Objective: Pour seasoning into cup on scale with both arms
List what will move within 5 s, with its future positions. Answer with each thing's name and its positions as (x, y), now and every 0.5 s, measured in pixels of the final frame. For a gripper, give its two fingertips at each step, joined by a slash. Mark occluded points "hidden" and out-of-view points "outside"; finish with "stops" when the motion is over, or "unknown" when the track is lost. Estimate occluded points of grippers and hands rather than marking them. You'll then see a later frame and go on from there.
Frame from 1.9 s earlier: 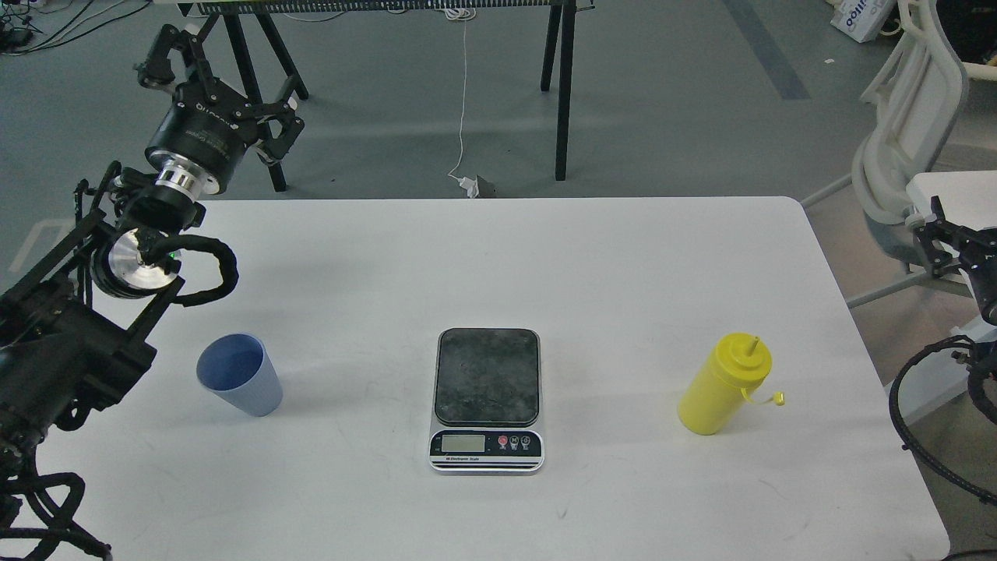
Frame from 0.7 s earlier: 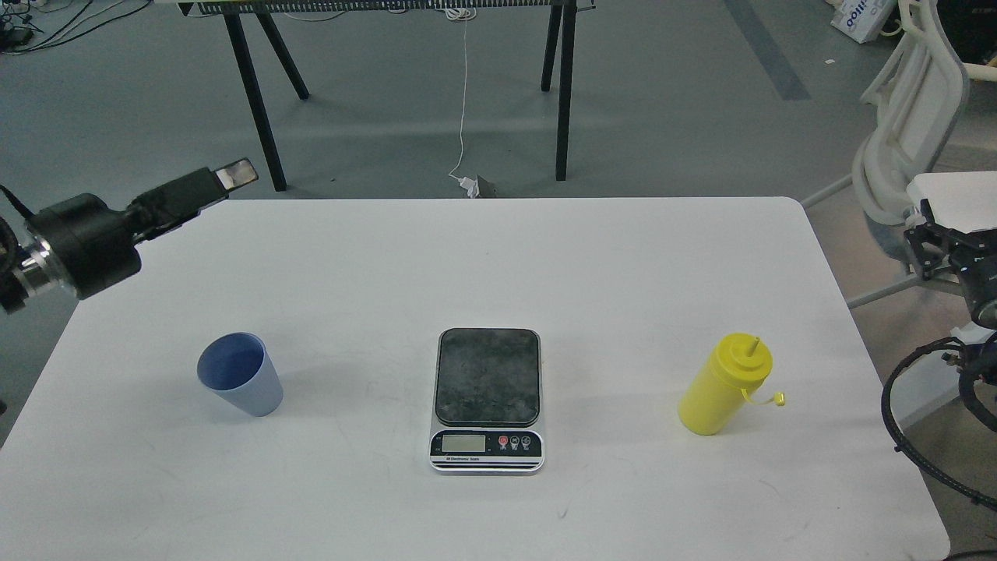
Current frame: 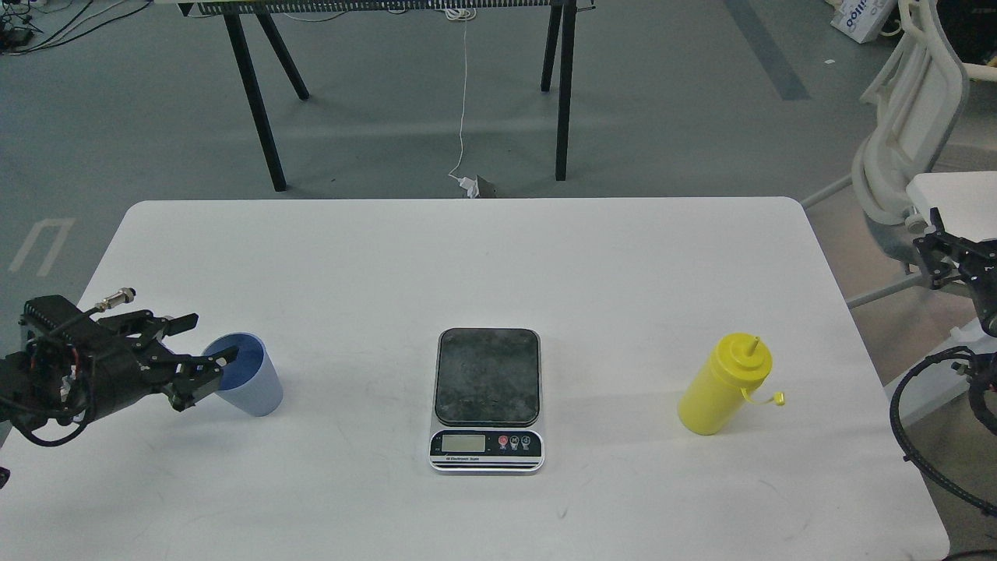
blue plastic cup: (240, 374) (255, 363) (345, 360) (435, 356) (496, 354) (485, 348) stops
yellow squeeze bottle: (724, 385) (724, 385) (724, 385) (724, 385) (724, 385) (724, 385) (724, 385) (724, 385) (724, 385) (727, 379) (740, 330)
robot's left gripper: (235, 349)/(214, 331) (248, 348)/(246, 346) (340, 235)/(339, 233) (489, 328)/(488, 324) (499, 339)/(488, 320) (514, 312)/(477, 271) outside/(425, 63) outside/(294, 37) outside/(282, 39) outside/(267, 33) outside/(251, 27)
robot's right gripper: outside/(944, 209) outside/(944, 211) outside outside outside outside outside/(936, 362) (859, 445)/(786, 469) (775, 392)/(707, 416) (772, 351)/(708, 374) (729, 336)/(703, 344)

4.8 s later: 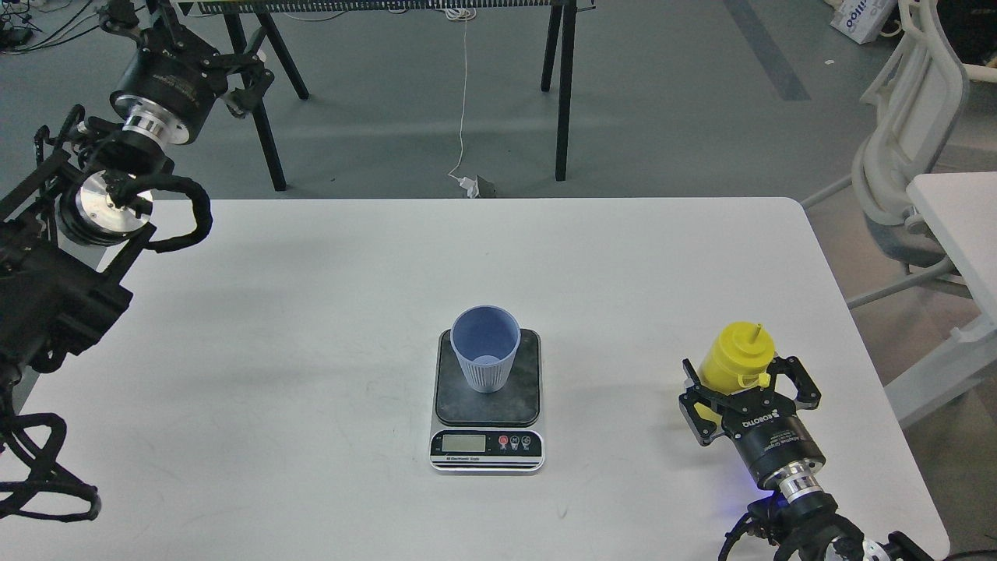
yellow squeeze bottle: (731, 372) (755, 259) (719, 163) (597, 128) (515, 157) (486, 198) (474, 211) (590, 170) (739, 163) (748, 280) (707, 327)
robot's left gripper: outside/(260, 29) outside/(239, 18) outside/(241, 33) (172, 18)/(250, 69) (174, 19)/(253, 69) (170, 19)/(250, 69) (159, 15)/(239, 66) (153, 11)/(234, 63) (156, 10)/(237, 62) (160, 15)/(240, 68) (162, 25)/(239, 76)
robot's right gripper: (747, 338)/(695, 356) (741, 283)/(714, 293) (717, 104)/(697, 128) (530, 116)/(538, 131) (464, 190)/(481, 184) (445, 220)/(461, 210) (427, 244)/(443, 233) (554, 132)/(566, 140) (716, 130)/(705, 154) (753, 247)/(735, 262) (701, 296)/(680, 305)

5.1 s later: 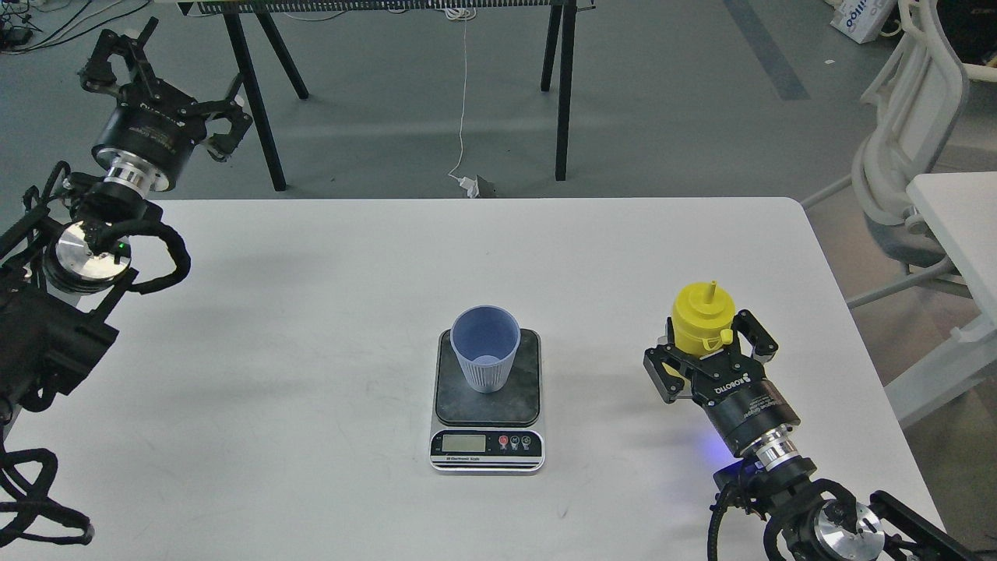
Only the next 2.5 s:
yellow squeeze bottle: (698, 333) (675, 360) (678, 379) stops
robot's left gripper: (161, 25)/(239, 77) (160, 26)/(237, 78) (146, 20)/(225, 73) (137, 16)/(218, 69) (141, 13)/(223, 66) (162, 25)/(241, 76)
robot's right gripper: (691, 302)/(670, 310) (673, 328)/(646, 339) (692, 345)/(634, 370) (740, 401)/(680, 428) (933, 257)/(855, 291) (981, 84)/(894, 128)

